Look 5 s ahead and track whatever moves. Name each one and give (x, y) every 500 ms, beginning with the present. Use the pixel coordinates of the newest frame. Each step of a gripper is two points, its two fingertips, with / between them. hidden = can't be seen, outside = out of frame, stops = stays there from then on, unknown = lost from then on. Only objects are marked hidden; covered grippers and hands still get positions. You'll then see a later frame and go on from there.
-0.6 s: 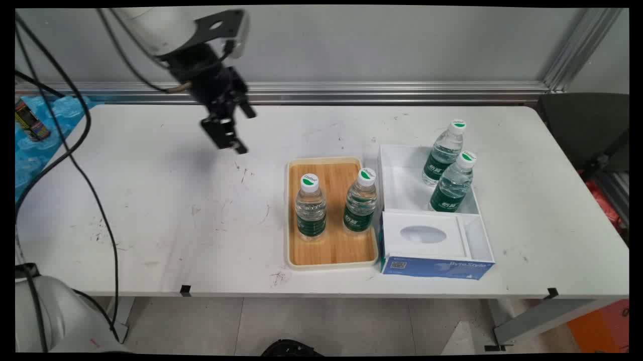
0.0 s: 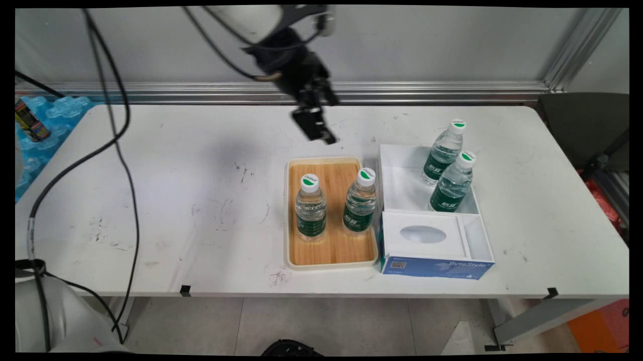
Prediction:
water bottle with green label: (453, 185) (453, 185) (453, 185) (453, 185) (453, 185) (455, 184) (459, 183) (463, 158) (423, 128) (367, 116) (345, 126)
black robot gripper: (331, 140)/(335, 101) (380, 152)/(381, 113) (425, 165)/(424, 126) (440, 183)/(438, 145) (452, 194)/(448, 157) (459, 195)/(455, 163) (466, 194)/(461, 166) (471, 165)/(466, 140) (429, 135)/(428, 111) (370, 123)/(371, 100) (349, 132)/(352, 108)

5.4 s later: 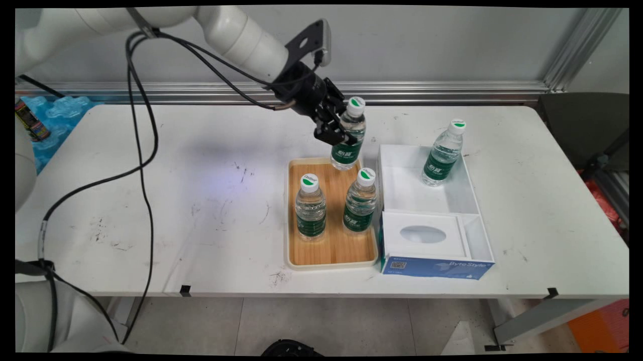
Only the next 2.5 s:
water bottle with green label: (349, 135) (349, 141) (350, 147) (350, 152) stops
black robot gripper: (353, 141)/(355, 117) (354, 147)/(355, 123) (356, 152)/(356, 128) (356, 158)/(356, 132) (356, 164)/(356, 132) (356, 166)/(356, 131)

